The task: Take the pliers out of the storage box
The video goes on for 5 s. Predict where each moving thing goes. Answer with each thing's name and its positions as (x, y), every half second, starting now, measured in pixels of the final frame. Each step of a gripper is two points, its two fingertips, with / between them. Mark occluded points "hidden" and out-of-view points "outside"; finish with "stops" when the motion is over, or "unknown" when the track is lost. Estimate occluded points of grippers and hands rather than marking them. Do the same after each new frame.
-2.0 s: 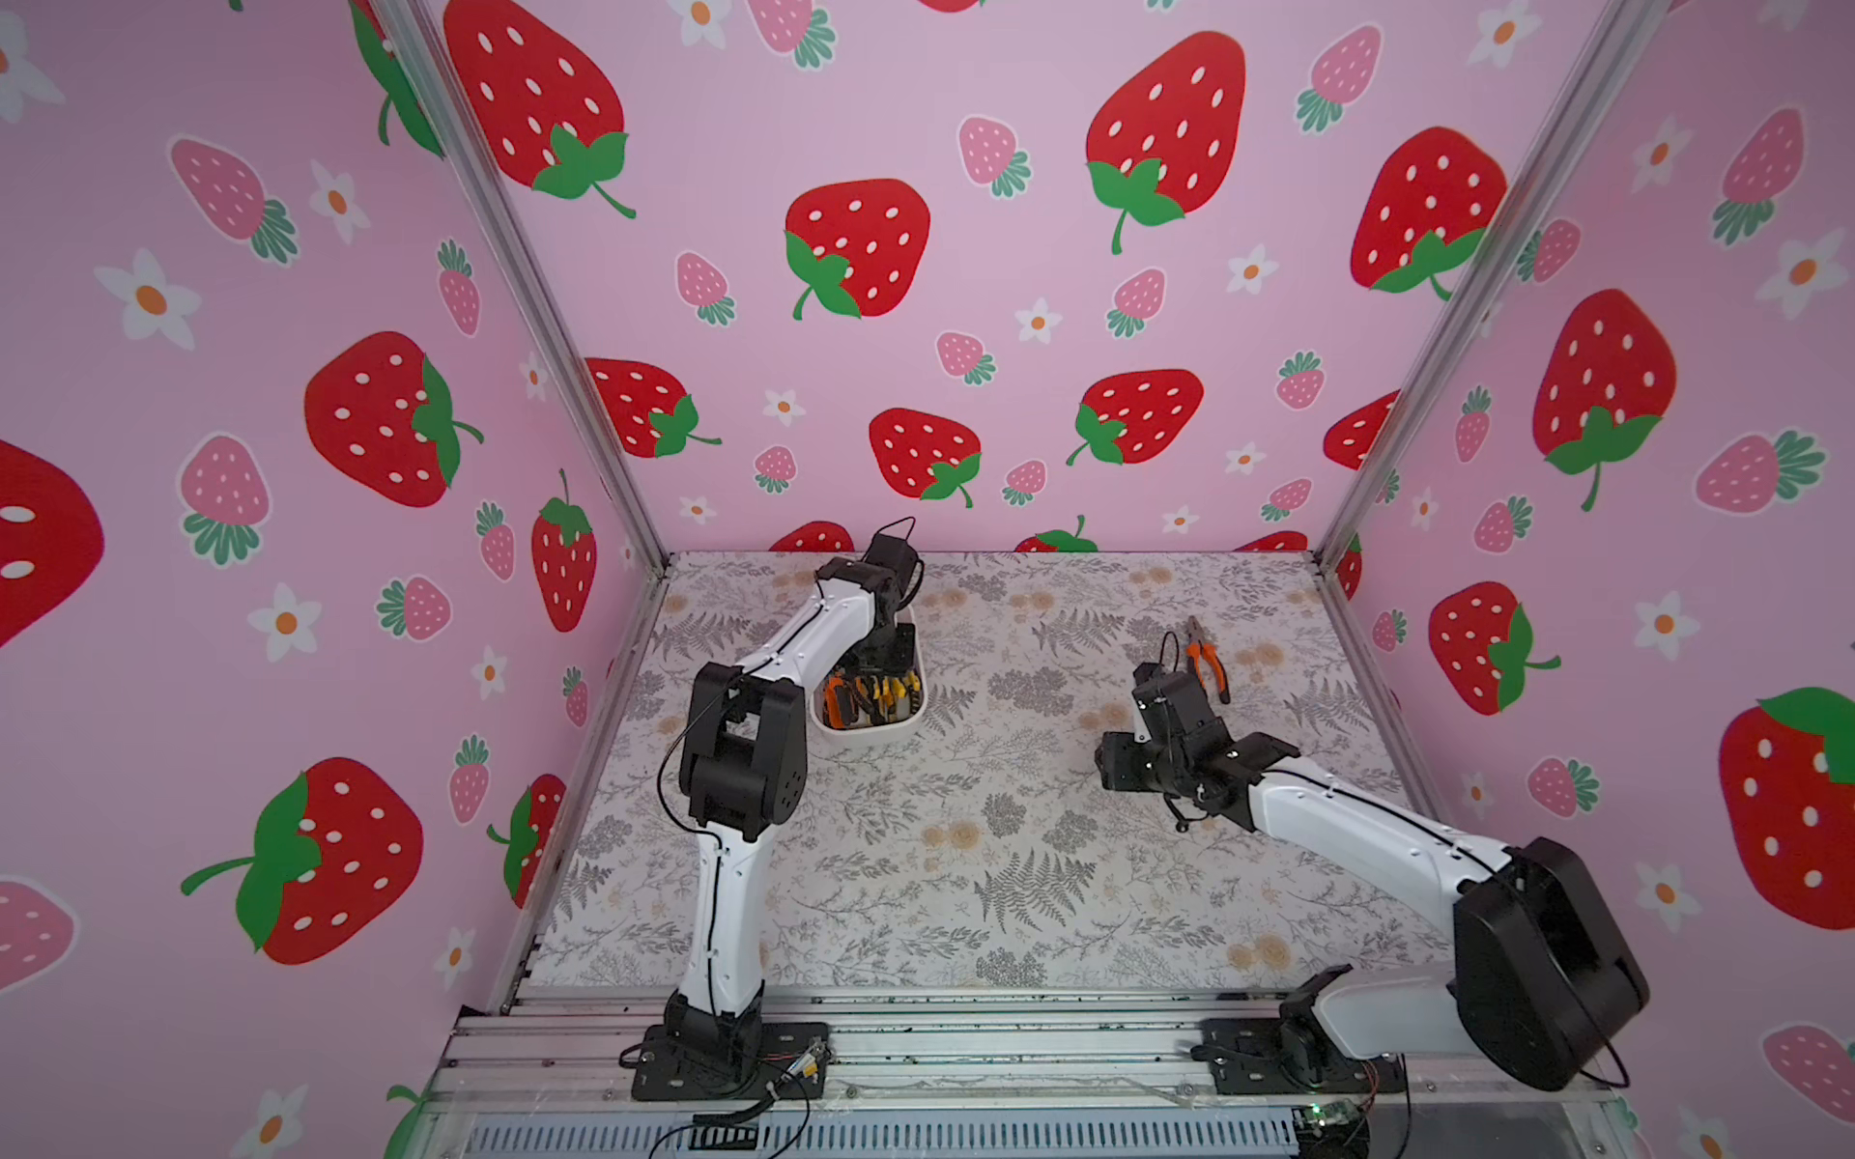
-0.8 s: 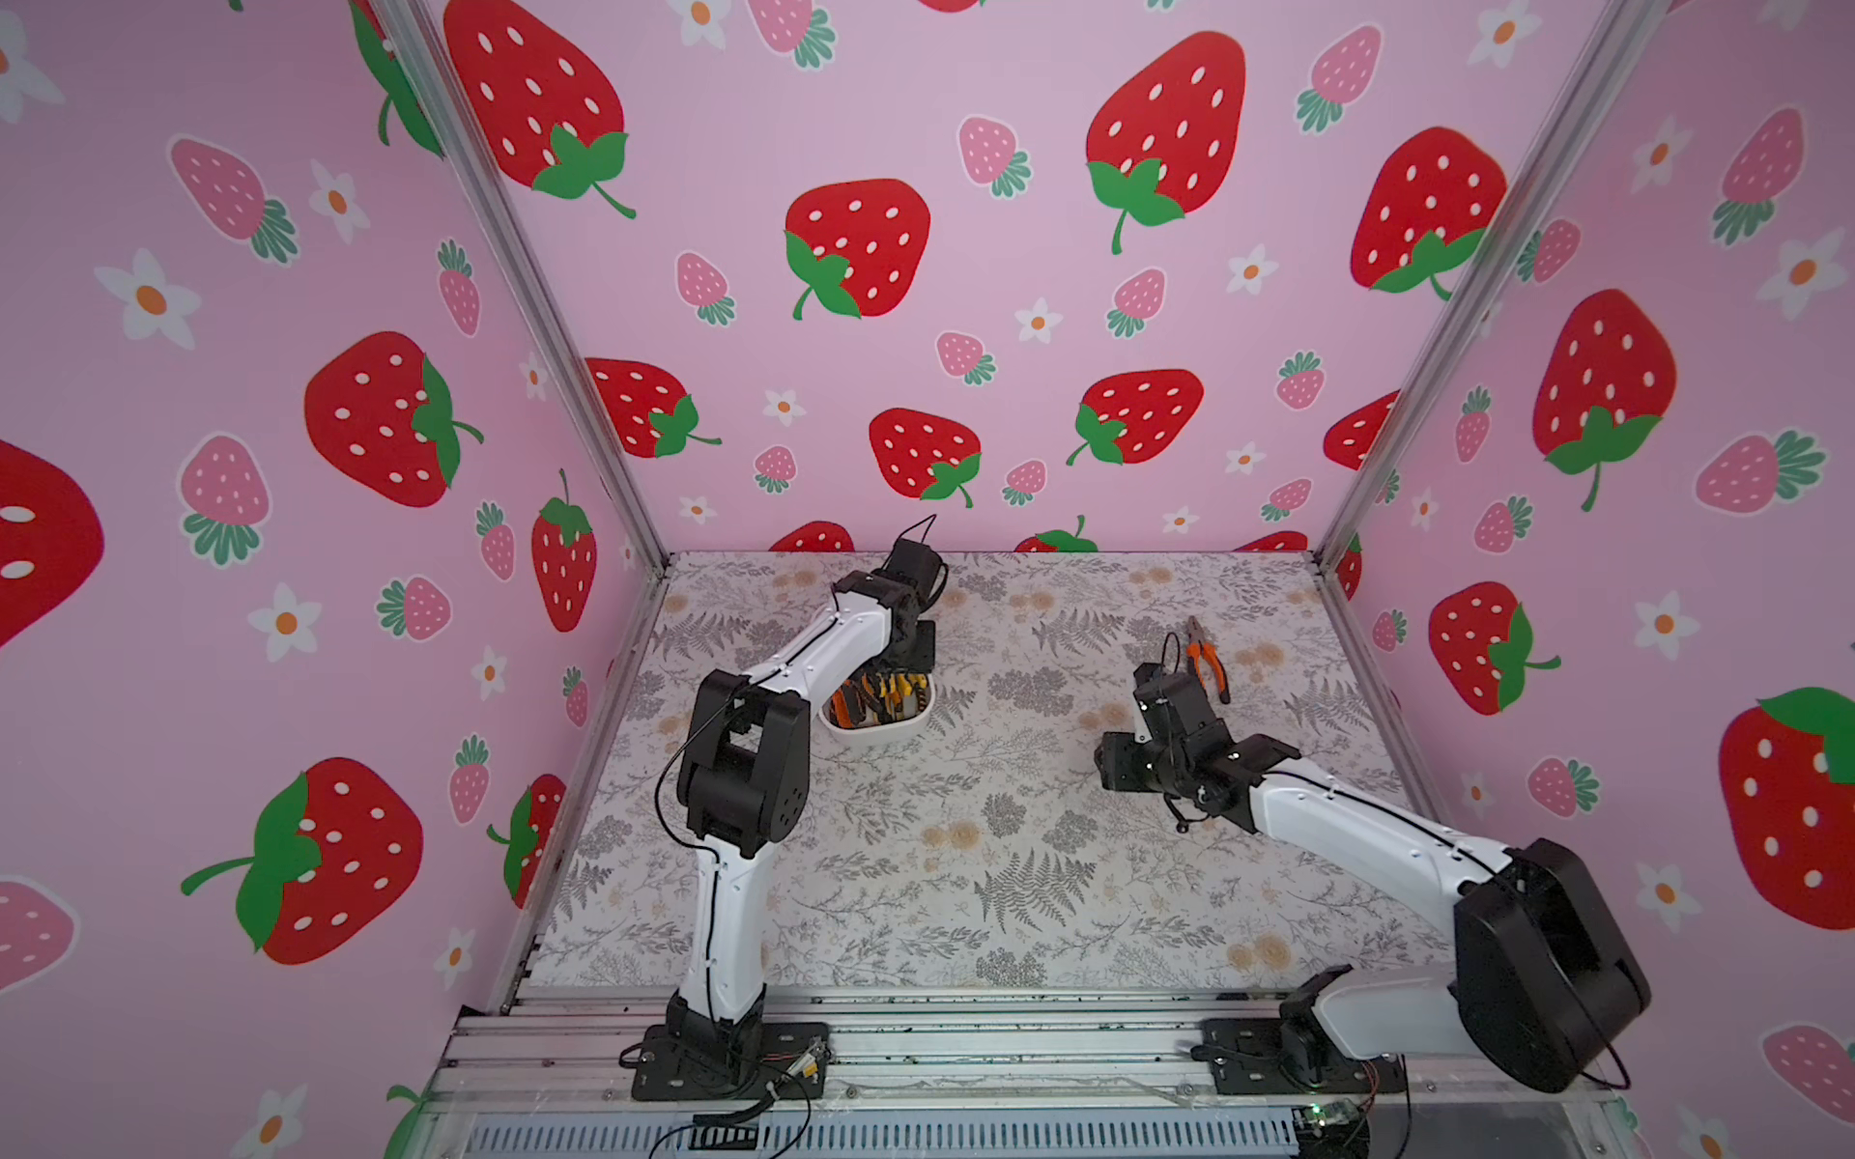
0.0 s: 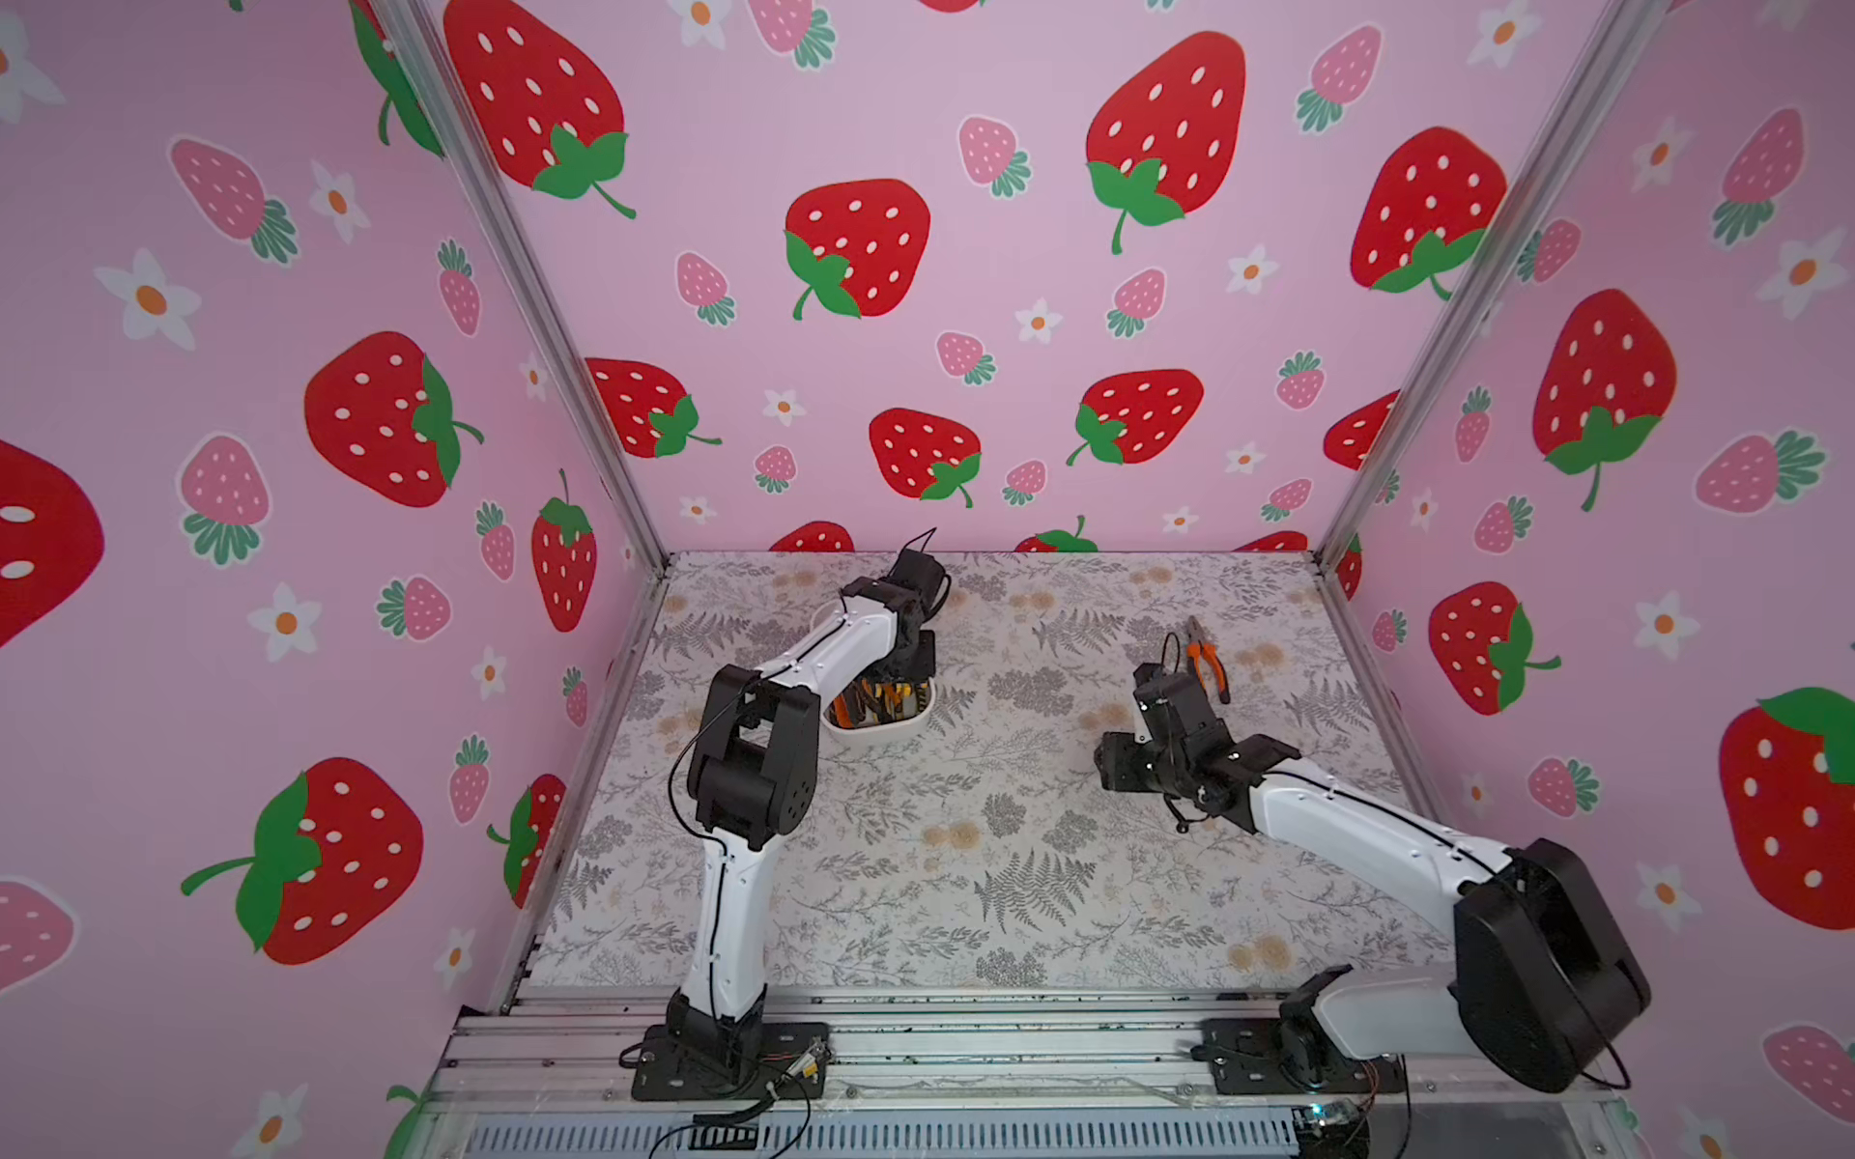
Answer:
yellow and black pliers: (907, 669) (904, 669) (898, 666) (917, 687) (954, 726) (989, 740) (1006, 752) (1006, 762) (1009, 765) (1070, 718) (1145, 670)
robot's left gripper: (888, 674)/(914, 674) (892, 676)/(903, 676) (889, 676)/(899, 675) (864, 667)/(875, 668) (919, 769)/(930, 773) (959, 772)/(969, 778) (967, 783)/(977, 790) (968, 778)/(977, 784) (971, 777)/(980, 782) (951, 759)/(996, 784) (929, 745)/(993, 772)
robot's right gripper: (1094, 757)/(1131, 759) (1094, 757)/(1131, 759) (1094, 757)/(1131, 759) (1094, 757)/(1131, 759) (1093, 728)/(1131, 730) (1047, 653)/(1090, 656) (1012, 675)/(1058, 683) (1015, 700)/(1058, 716) (1020, 719)/(1038, 728) (1029, 717)/(1045, 723) (1169, 614)/(1188, 618)

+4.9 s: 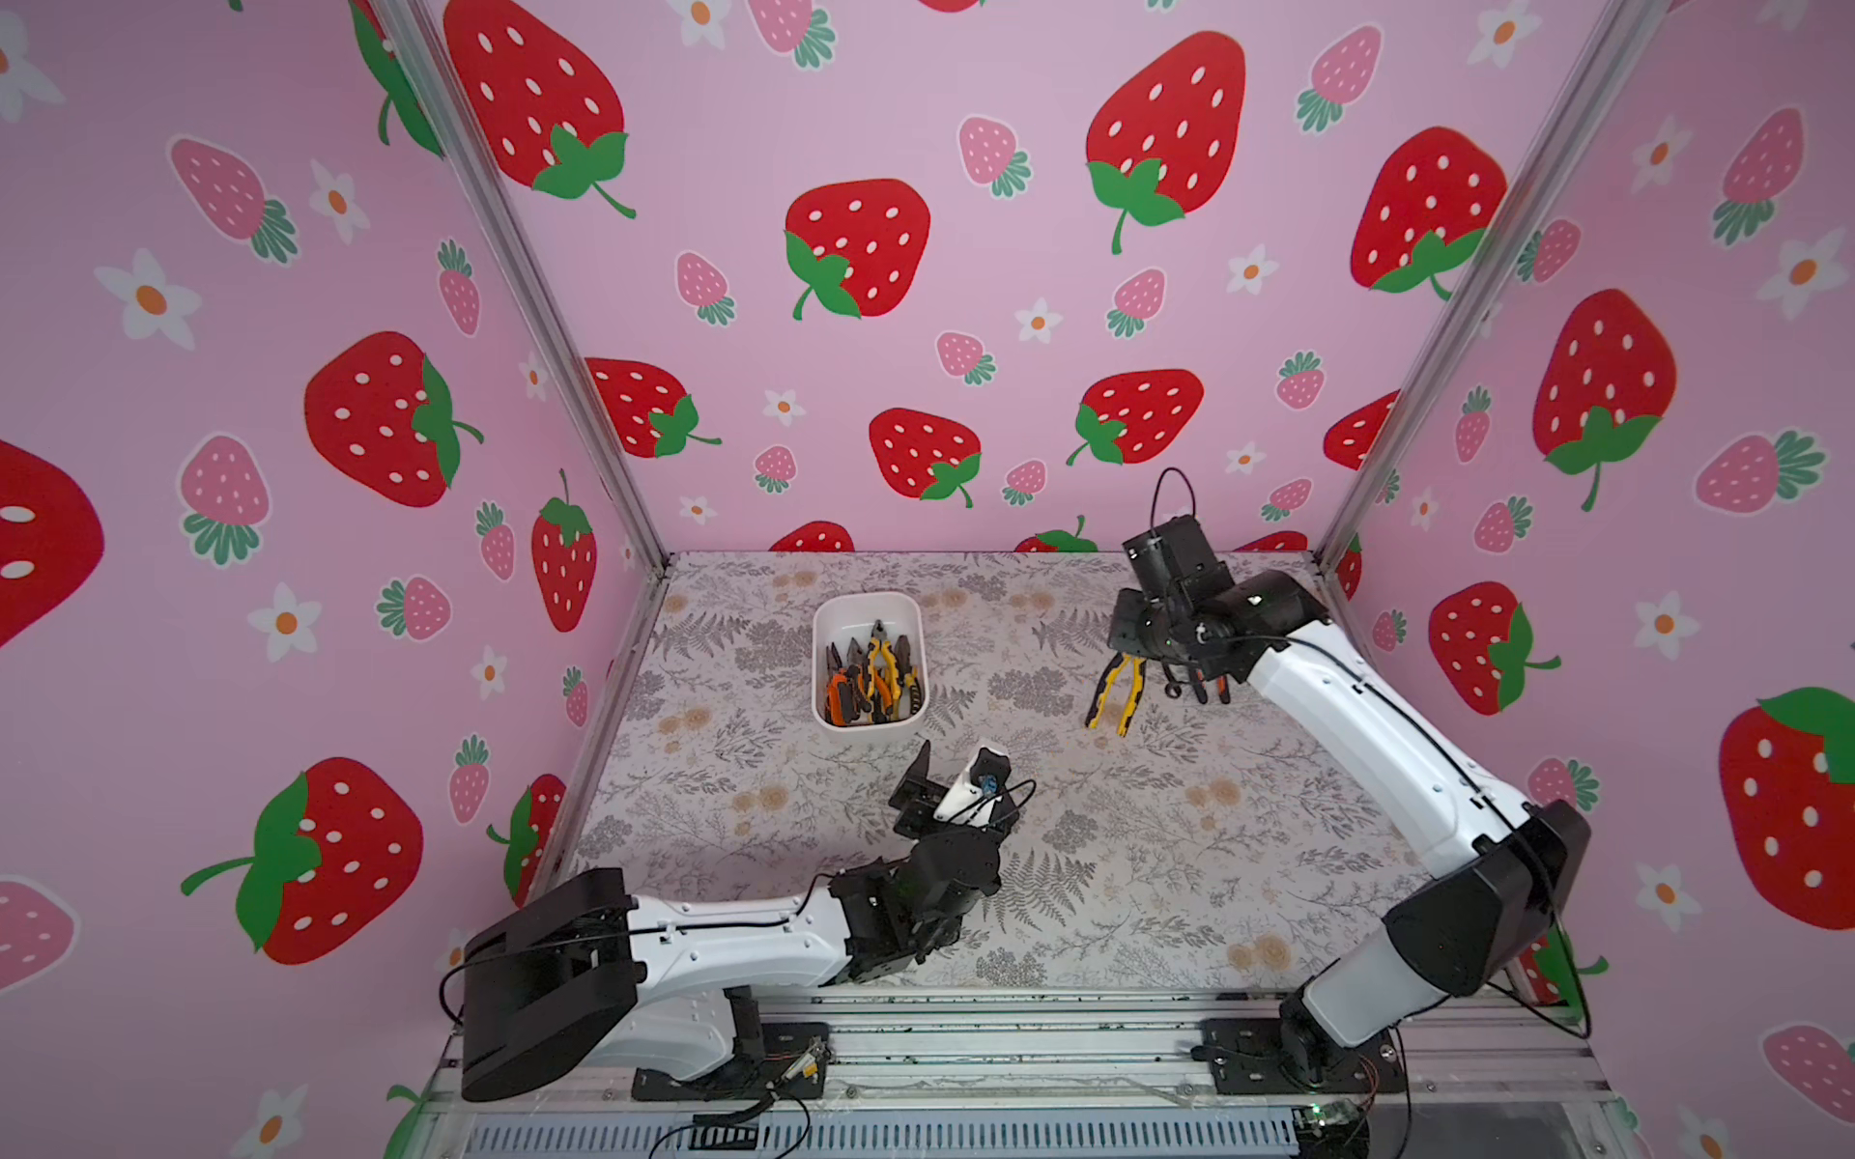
yellow and black pliers: (1119, 681) (1183, 642) (1148, 623) (1145, 635) (1152, 640) (1150, 648) (1150, 664) (1157, 672) stops
robot's left gripper: (931, 745)/(994, 772) (875, 724)/(952, 740) (879, 737)/(954, 755) stops
robot's right gripper: (1134, 628)/(1152, 632) (1213, 566)/(1232, 569) (1141, 582)/(1156, 580) (1135, 591)/(1149, 591) (1143, 598)/(1157, 598) (1134, 606)/(1148, 605) (1135, 629)/(1149, 629) (1146, 644)/(1160, 645) (1148, 646)/(1162, 646) (1157, 637)/(1171, 638) (1158, 633)/(1171, 634)

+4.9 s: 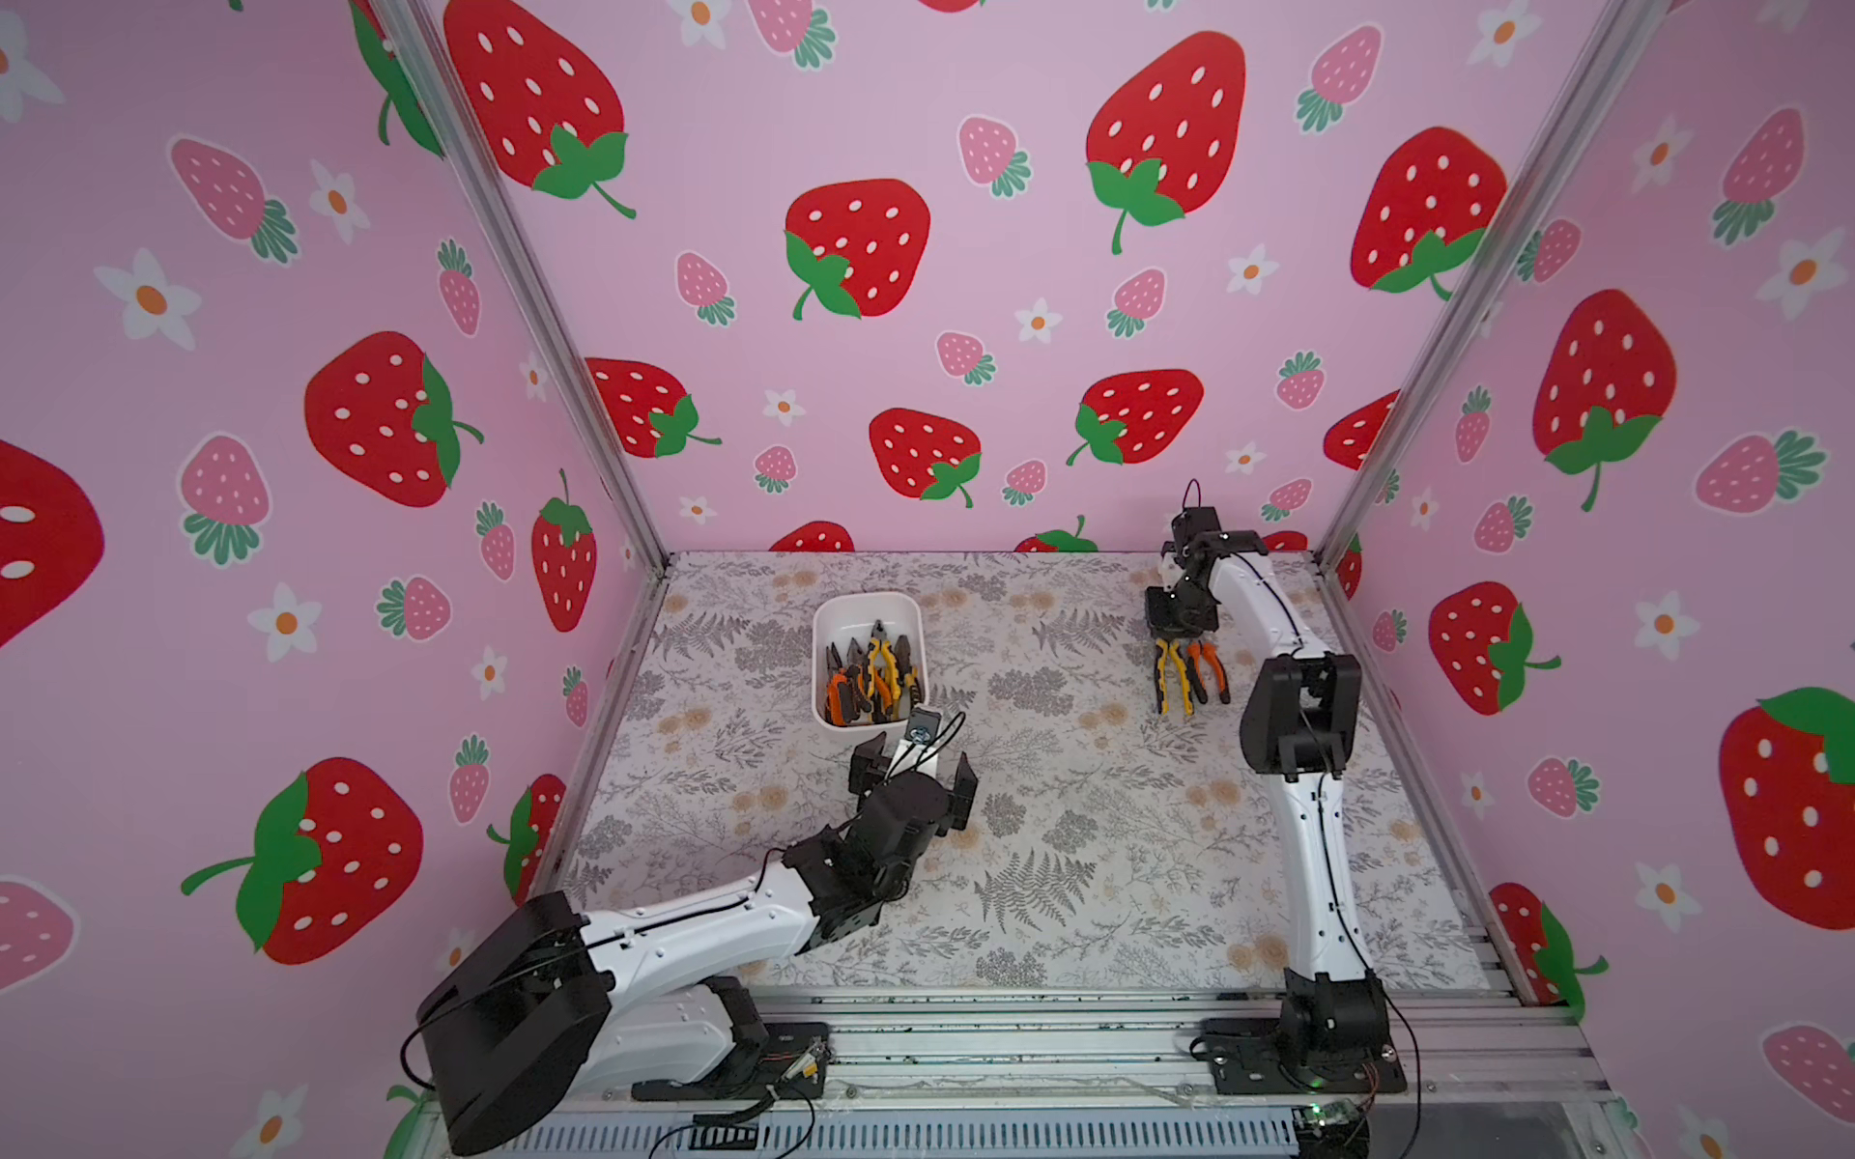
robot's left gripper: (888, 737)/(961, 757) (891, 737)/(964, 758) (892, 736)/(964, 757) (892, 736)/(964, 757) (892, 736)/(965, 757) (892, 736)/(965, 757) (892, 736)/(965, 757) (893, 731)/(964, 752) (857, 625)/(914, 632) (863, 679)/(892, 683) (866, 684)/(893, 688)
robot's right gripper: (1158, 634)/(1172, 635) (1156, 633)/(1170, 633) (1153, 624)/(1166, 625) (1150, 623)/(1164, 624) (1146, 614)/(1161, 615) (1142, 620)/(1159, 621) (1147, 622)/(1165, 623) (1106, 659)/(1127, 657) (1100, 758)/(1121, 755) (1085, 739)/(1106, 736) (1101, 735)/(1123, 734)

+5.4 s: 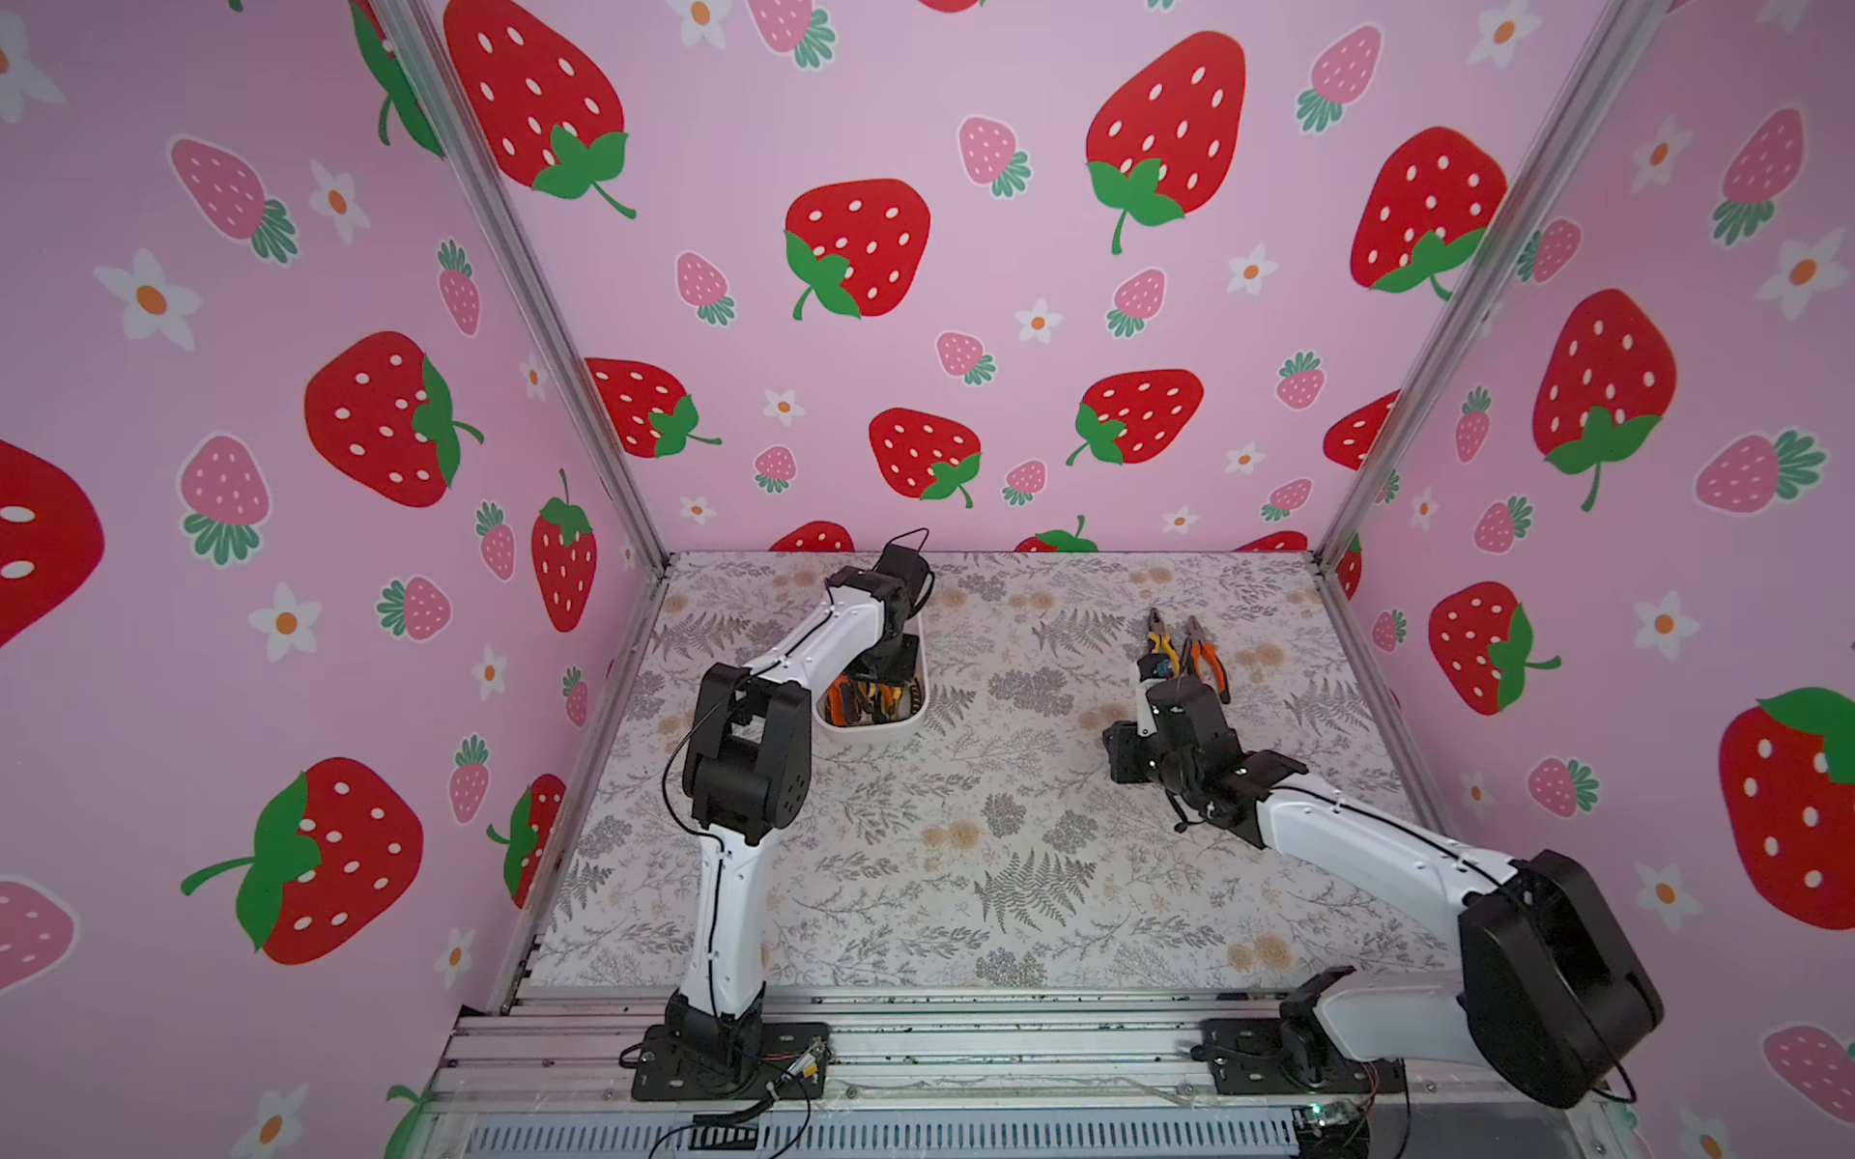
yellow-handled combination pliers: (881, 664) (881, 664) (881, 664) (881, 664) (881, 664) (881, 664) (881, 664) (881, 664) (878, 661) (887, 669) (962, 732)
robot's left gripper: (870, 677)/(890, 680) (875, 677)/(880, 677) (870, 675)/(875, 676) (854, 661)/(857, 662) (844, 683)/(870, 688) (874, 679)/(891, 682) (875, 690)/(892, 692) (873, 691)/(883, 692) (869, 687)/(878, 688) (850, 672)/(860, 673) (915, 767)/(924, 772)
robot's right gripper: (1104, 737)/(1125, 737) (1106, 737)/(1127, 737) (1107, 737)/(1128, 737) (1106, 737)/(1128, 737) (1106, 737)/(1127, 737) (1106, 737)/(1128, 737) (1107, 737)/(1129, 737) (1107, 735)/(1129, 736) (1108, 735)/(1129, 735) (1115, 739)/(1138, 741) (1081, 689)/(1109, 690)

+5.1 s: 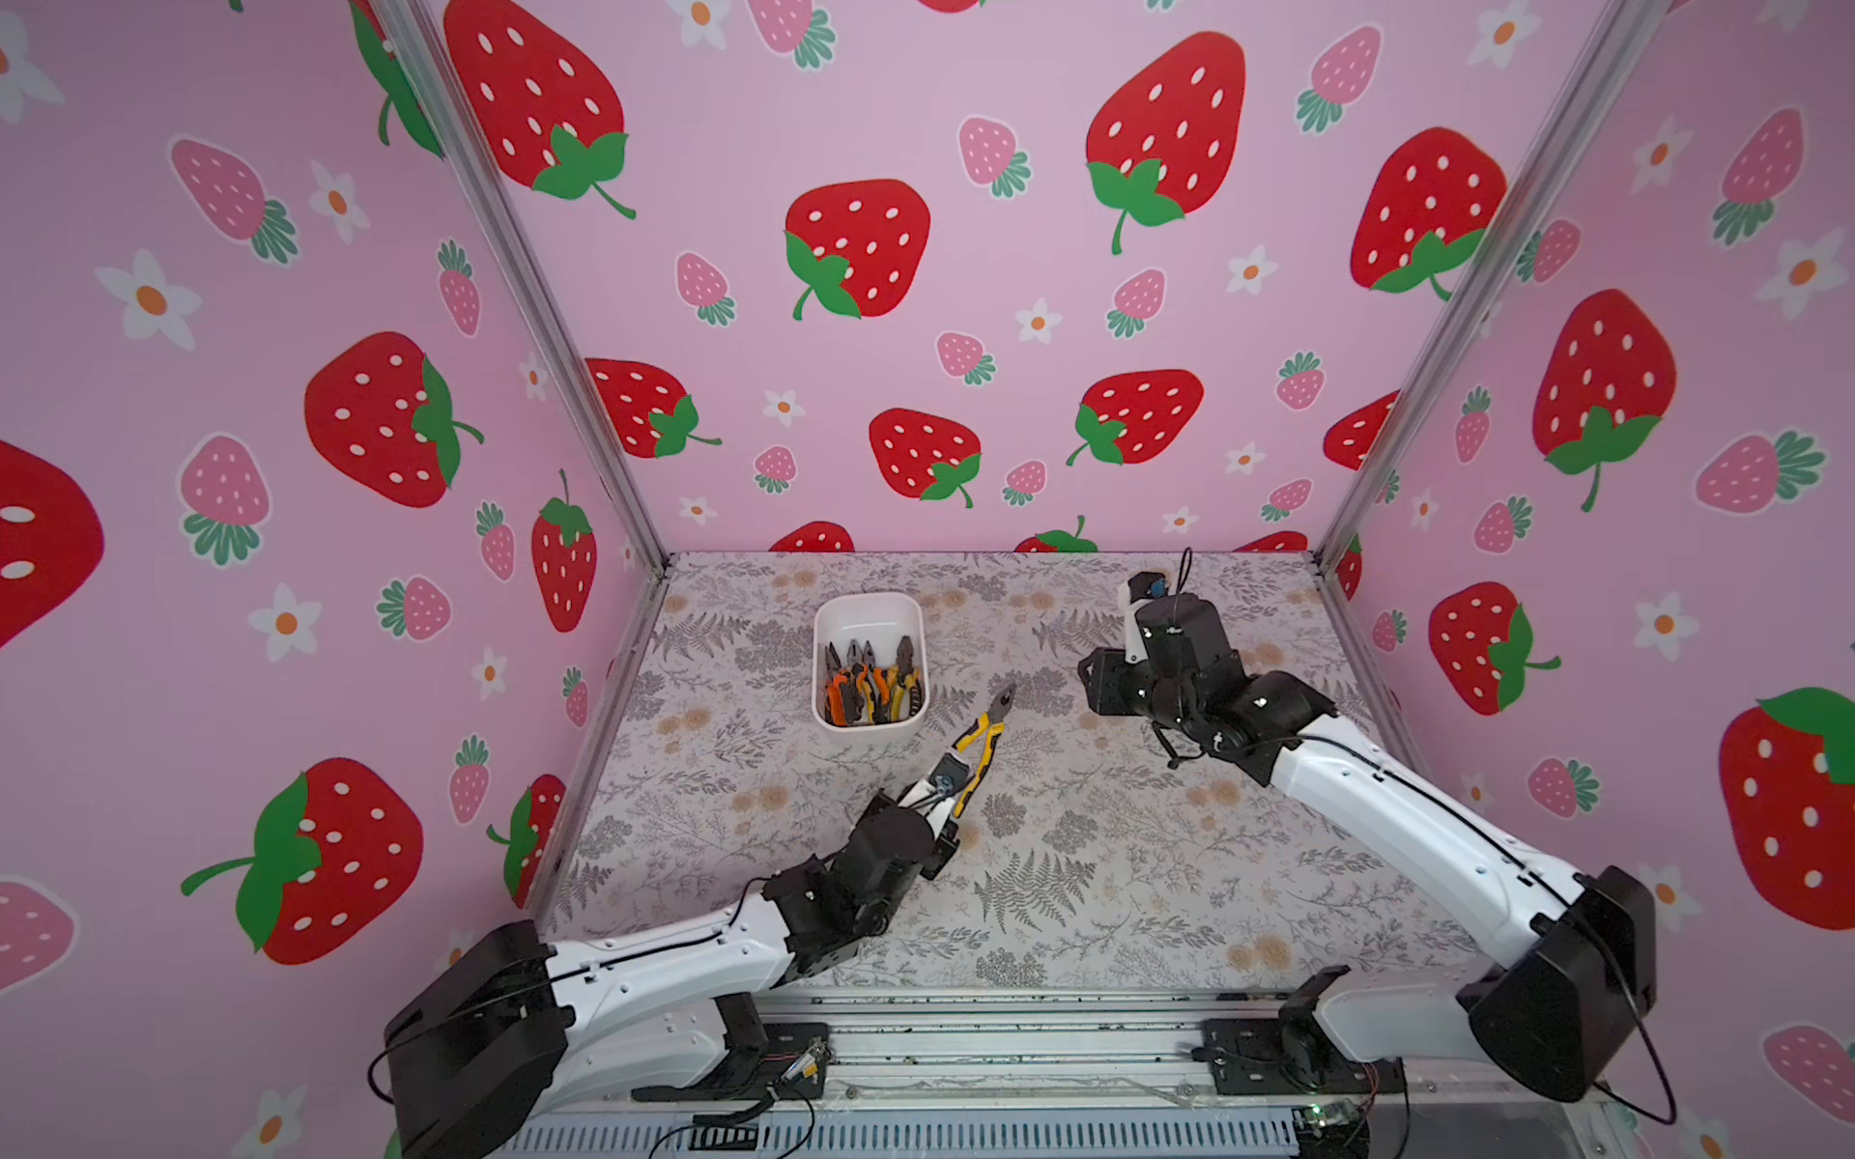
yellow-handled combination pliers: (977, 745) (994, 758) (1011, 771) (1017, 776) (1017, 774) (1022, 775) (1034, 777) (1056, 760) (1110, 673) (1129, 644) (1110, 644)
robot's left gripper: (933, 777)/(942, 784) (972, 804)/(979, 813) (968, 799)/(975, 807) (969, 803)/(976, 811) (969, 802)/(976, 810) (969, 800)/(976, 808) (967, 800)/(974, 808) (979, 769)/(1009, 805) (933, 723)/(988, 758) (904, 745)/(951, 753) (892, 746)/(940, 750)
robot's right gripper: (1077, 669)/(1106, 671) (1045, 680)/(1089, 689) (1050, 720)/(1089, 739) (1047, 736)/(1073, 755) (1035, 740)/(1060, 759) (1034, 741)/(1053, 756) (1033, 742)/(1046, 754) (1055, 744)/(1071, 754) (1116, 593)/(1136, 591) (1111, 590)/(1128, 587) (1094, 594)/(1109, 591)

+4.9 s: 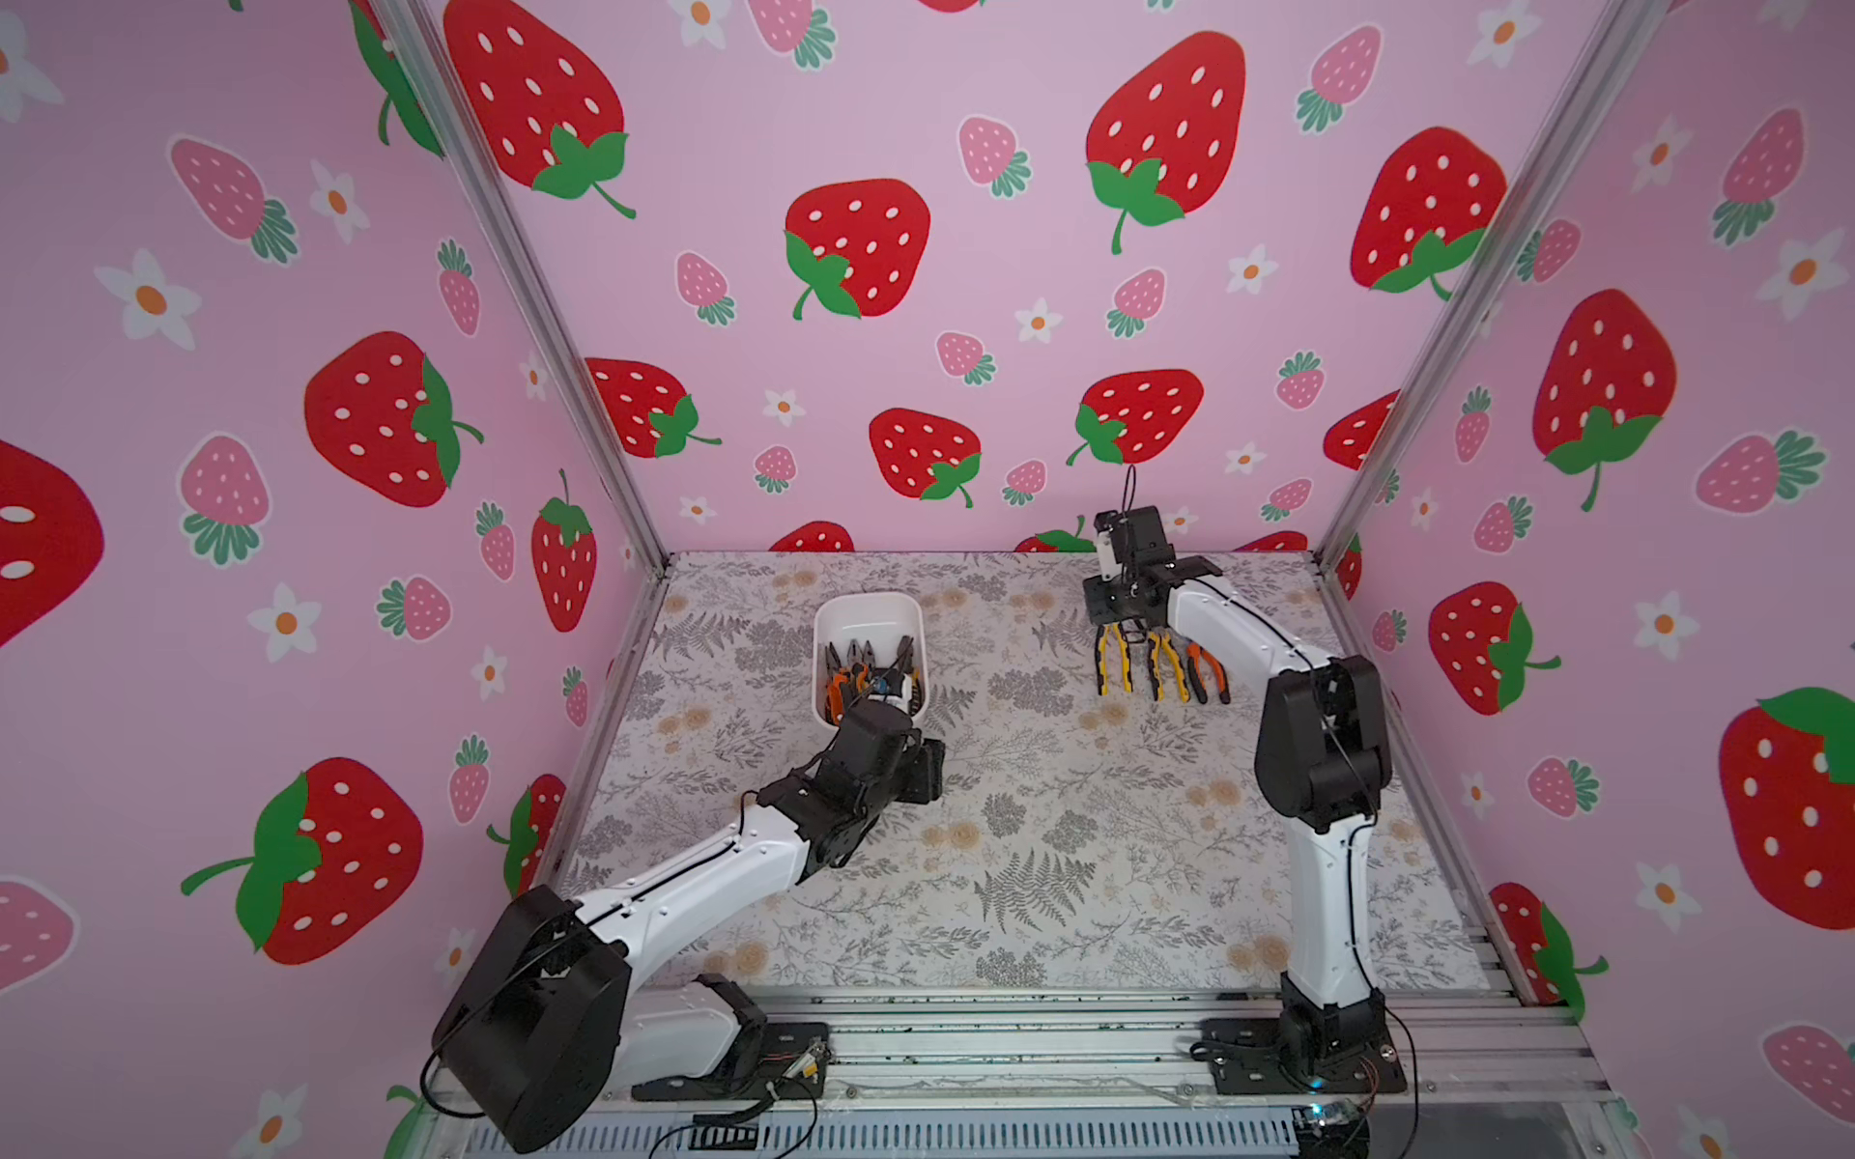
robot's left gripper: (895, 744)/(943, 749) (881, 750)/(930, 752) (883, 754)/(930, 757) (883, 755)/(930, 757) (883, 755)/(930, 757) (885, 756)/(932, 759) (885, 756)/(932, 759) (887, 755)/(934, 758) (889, 755)/(934, 757) (890, 751)/(933, 754) (843, 677)/(890, 675)
robot's right gripper: (1095, 598)/(1110, 594) (1098, 590)/(1112, 588) (1110, 607)/(1125, 607) (1106, 619)/(1120, 619) (1108, 622)/(1123, 623) (1108, 623)/(1123, 624) (1105, 627)/(1126, 628) (1107, 622)/(1134, 622) (1098, 606)/(1131, 602) (1050, 781)/(1081, 769) (1034, 778)/(1065, 764)

